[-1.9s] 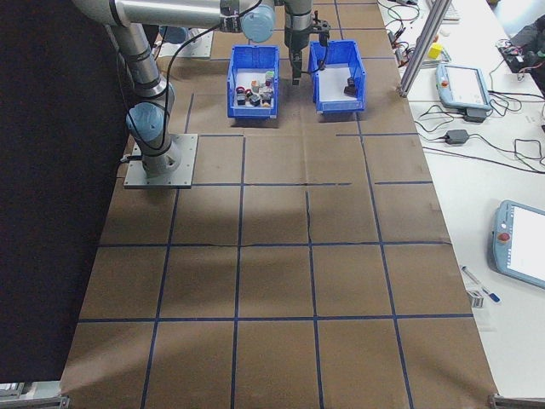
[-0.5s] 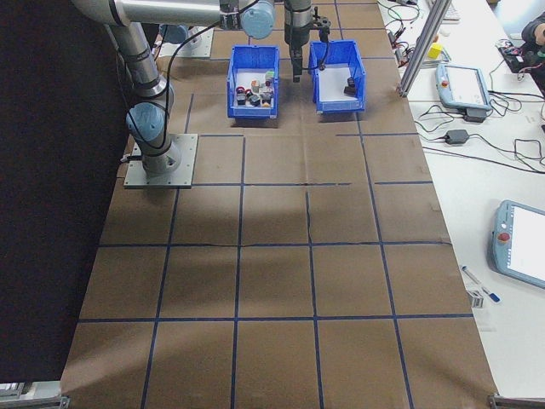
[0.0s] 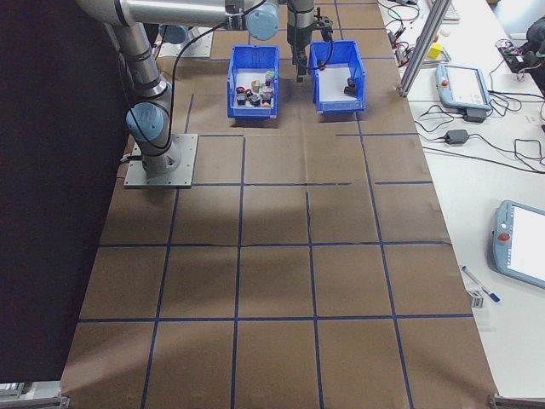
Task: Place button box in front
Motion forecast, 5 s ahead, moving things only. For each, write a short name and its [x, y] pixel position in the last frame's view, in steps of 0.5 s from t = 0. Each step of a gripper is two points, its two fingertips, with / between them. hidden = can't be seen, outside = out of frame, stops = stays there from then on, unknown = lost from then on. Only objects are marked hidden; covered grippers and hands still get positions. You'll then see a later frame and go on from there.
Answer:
blue bin of push buttons: [253, 82] [253, 82] [253, 82] [253, 82] [253, 82] [253, 82] [252, 82] [251, 82] [256, 74] [267, 67] [291, 62]
blue bin with few dark parts: [337, 76] [337, 76] [337, 76] [337, 76] [337, 76] [337, 76] [337, 76] [337, 76] [350, 76] [360, 81] [361, 99]
right gripper: [300, 81]/[298, 72] [318, 76]/[303, 64] [331, 65]/[310, 56] [343, 53]/[316, 48] [335, 52]/[309, 51] [328, 54]/[305, 55] [325, 61]/[309, 61] [322, 67]/[313, 67] [332, 64]/[324, 64] [339, 67]/[333, 67] [338, 84]/[331, 84]
left gripper: outside outside outside [242, 33]/[220, 30] [242, 49]/[219, 49] [240, 61]/[220, 63] [236, 65]/[222, 66] [232, 69]/[225, 70] [236, 62]/[230, 62] [240, 55]/[234, 55] outside

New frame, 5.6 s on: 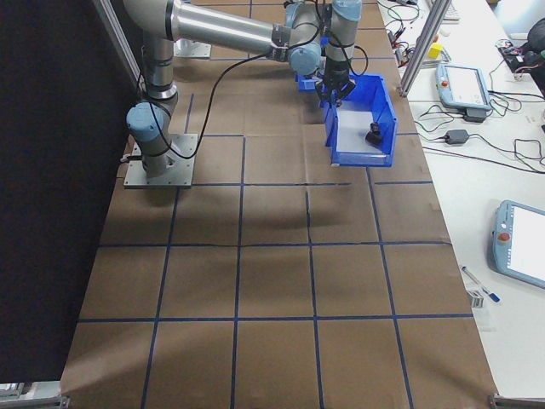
blue bin of push buttons: [320, 56] [327, 63] [333, 70] [340, 77] stops
blue bin with few dark parts: [361, 120] [340, 124] [318, 129] [297, 133] [290, 130] [283, 127] [278, 118] [274, 106] [269, 93] [266, 88] [264, 91]
right gripper: [336, 105]/[330, 104] [316, 108]/[310, 107] [297, 111]/[290, 110] [277, 114]/[271, 113] [270, 110]/[264, 110] [264, 107]/[258, 106] [258, 99]/[252, 98] [253, 87]/[247, 87] [248, 76]/[242, 76] [248, 71]/[239, 71] [250, 71]/[237, 71]

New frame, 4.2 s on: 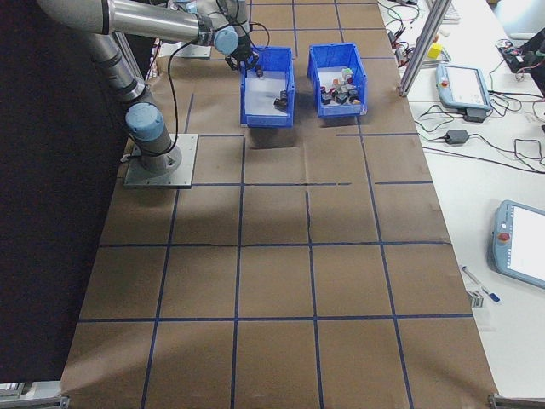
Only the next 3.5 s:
right gripper: [246, 71]/[240, 71] [249, 71]/[238, 71] [252, 69]/[236, 69] [258, 55]/[232, 55] [271, 67]/[249, 61] [284, 76]/[266, 65] [296, 73]/[289, 61] [292, 78]/[290, 68]

